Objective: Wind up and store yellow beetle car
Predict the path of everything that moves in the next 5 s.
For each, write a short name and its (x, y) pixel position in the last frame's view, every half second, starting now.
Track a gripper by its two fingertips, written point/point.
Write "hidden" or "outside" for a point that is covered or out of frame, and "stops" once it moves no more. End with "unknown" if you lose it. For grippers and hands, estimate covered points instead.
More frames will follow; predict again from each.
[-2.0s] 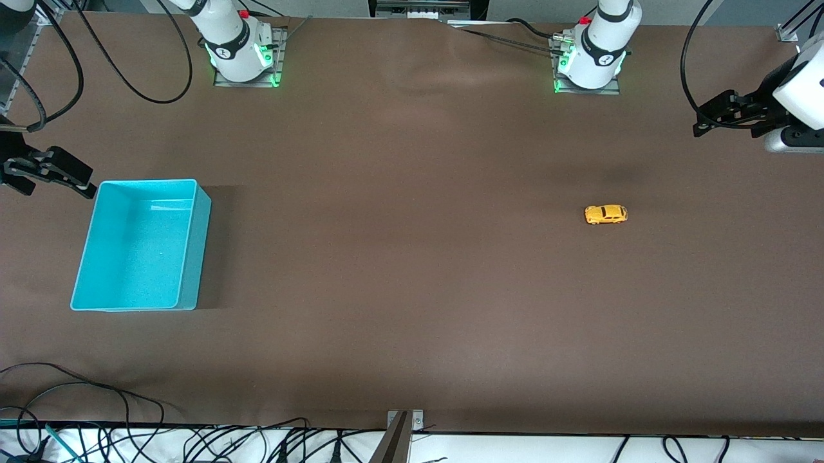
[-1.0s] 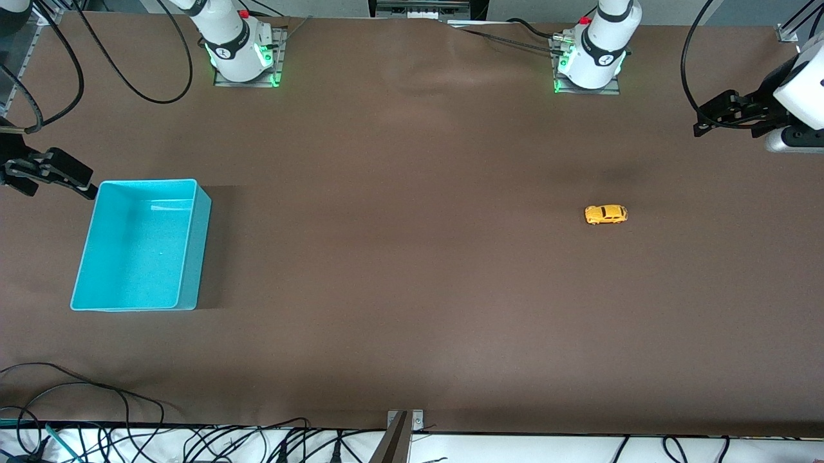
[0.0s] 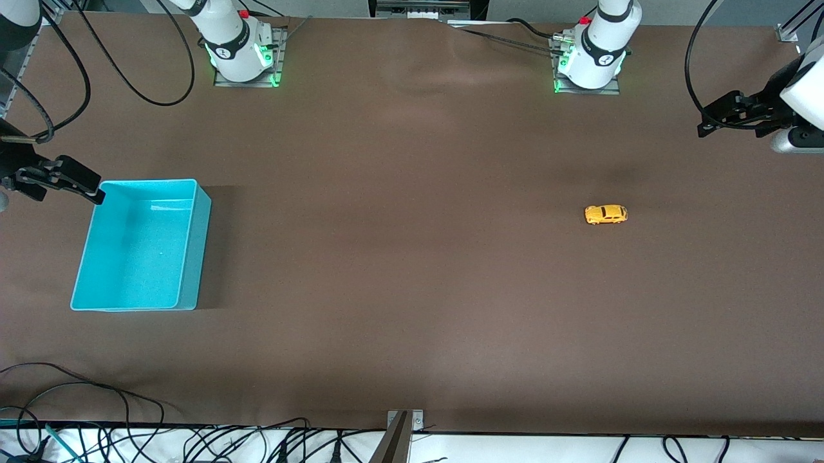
robot's left gripper: (702, 131)/(754, 131) (701, 131)/(754, 131) (699, 131)/(751, 131) (694, 151)/(744, 151) (683, 172)/(727, 170) (658, 193)/(698, 190) (639, 193)/(676, 196) (630, 188)/(661, 209) (625, 192)/(644, 221) (609, 194)/(618, 225) (605, 193)/(611, 223)
robot's right gripper: (45, 196)/(99, 199) (47, 197)/(100, 201) (33, 199)/(85, 205) (26, 199)/(77, 207) (16, 197)/(68, 206) stops

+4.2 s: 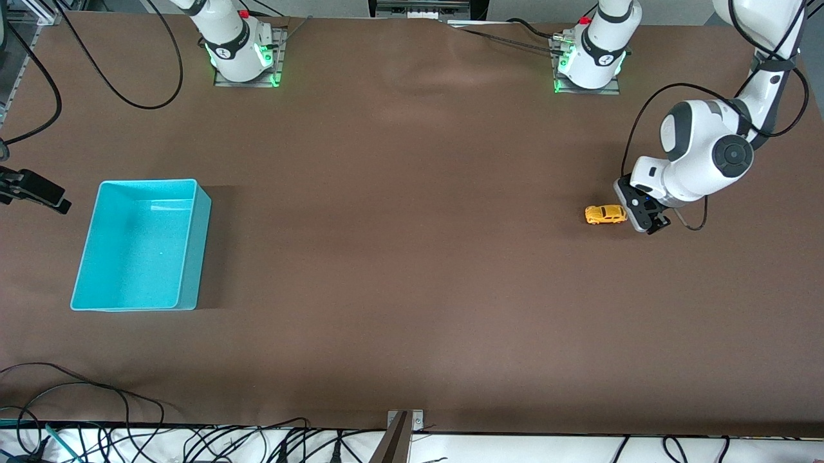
yellow toy beetle car: (605, 215) (605, 215) (605, 215) (601, 214) (593, 213) (590, 212) (603, 212) (624, 212) (645, 213) (656, 213) (643, 213)
robot's left gripper: (621, 195)/(637, 225) (604, 192)/(612, 222) (606, 196)/(610, 223) (605, 205)/(607, 219) (588, 205)/(589, 219) (590, 204)/(591, 218) (600, 204)/(601, 218) (622, 204)/(623, 218) (645, 205)/(646, 219) (659, 206)/(661, 220) (660, 206)/(661, 220)

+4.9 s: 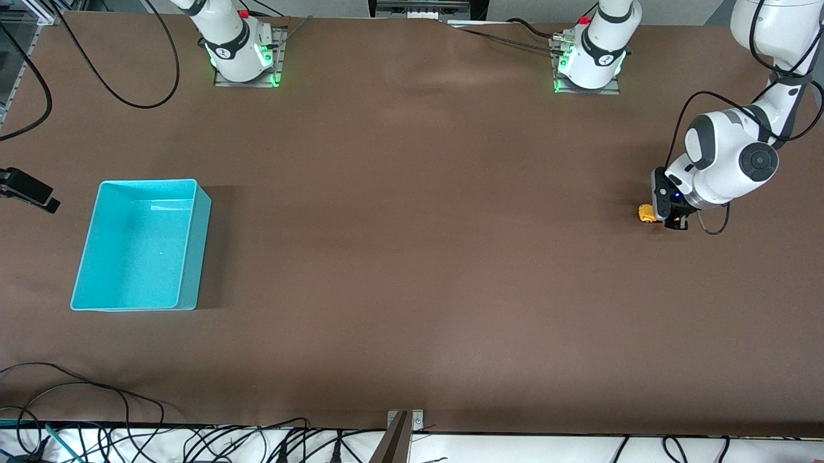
yellow toy beetle car: (659, 213) (600, 211) (541, 210) (442, 208) (289, 208) (233, 208) stops
robot's left gripper: (660, 206)/(661, 220) (660, 204)/(661, 222) (660, 199)/(663, 230) (663, 203)/(668, 234) (687, 204)/(695, 237) (702, 195)/(713, 228) (718, 182)/(746, 217) (746, 146)/(789, 179) (766, 112)/(822, 137) (726, 115)/(782, 127) (724, 119)/(782, 130)
robot's right gripper: (2, 197)/(54, 207) (2, 197)/(54, 207) (2, 197)/(54, 207) (0, 197)/(52, 207) outside/(10, 201) outside/(19, 198) (36, 195)/(87, 200) (126, 216)/(171, 203) (174, 238)/(199, 207) (198, 236)/(211, 203) (219, 239)/(225, 207)

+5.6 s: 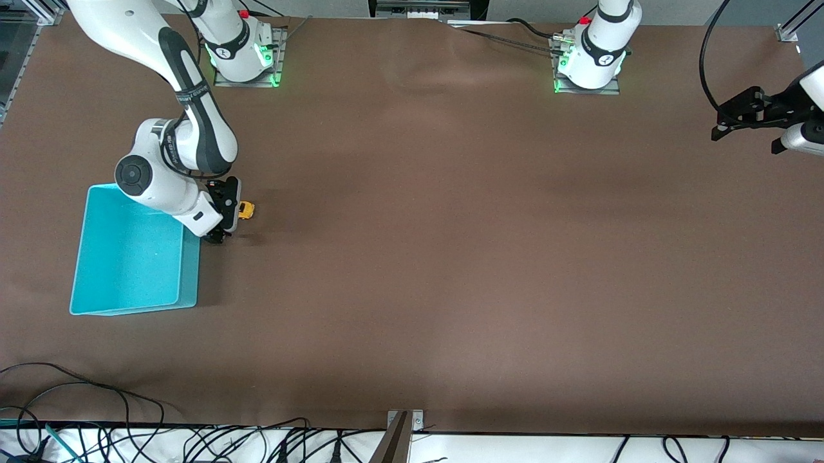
yellow toy beetle car: (233, 208) (233, 208) (233, 206) (230, 211) (199, 219) (131, 217) (123, 214) (135, 215) (139, 216) (142, 218) (146, 218)
robot's right gripper: (226, 234)/(230, 202) (229, 222)/(232, 191) (232, 214)/(233, 198) (229, 217)/(230, 203) (201, 229)/(204, 213) (124, 225)/(133, 209) (117, 219)/(127, 206) (129, 219)/(138, 206) (134, 221)/(143, 208) (124, 231)/(136, 215) (102, 247)/(124, 221)

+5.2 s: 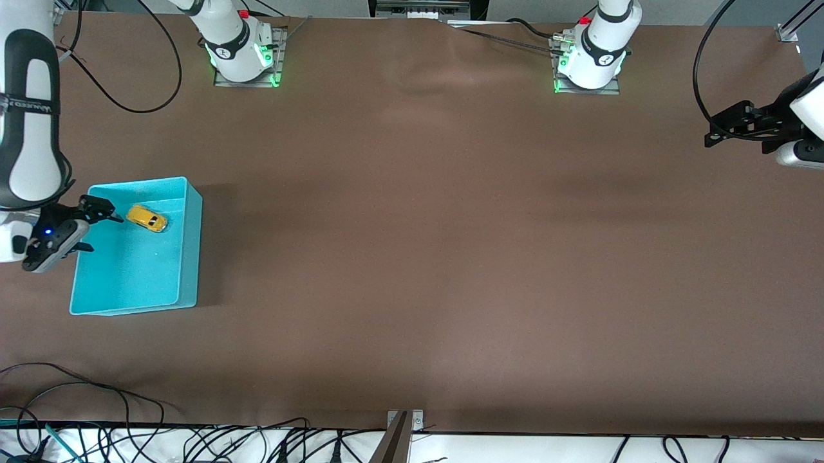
robot's right gripper: (93, 246)/(120, 220) (66, 222)/(103, 207) (45, 201)/(96, 194) (64, 191)/(116, 191) (52, 178)/(105, 180) (58, 167)/(109, 170) (61, 167)/(112, 170) stops

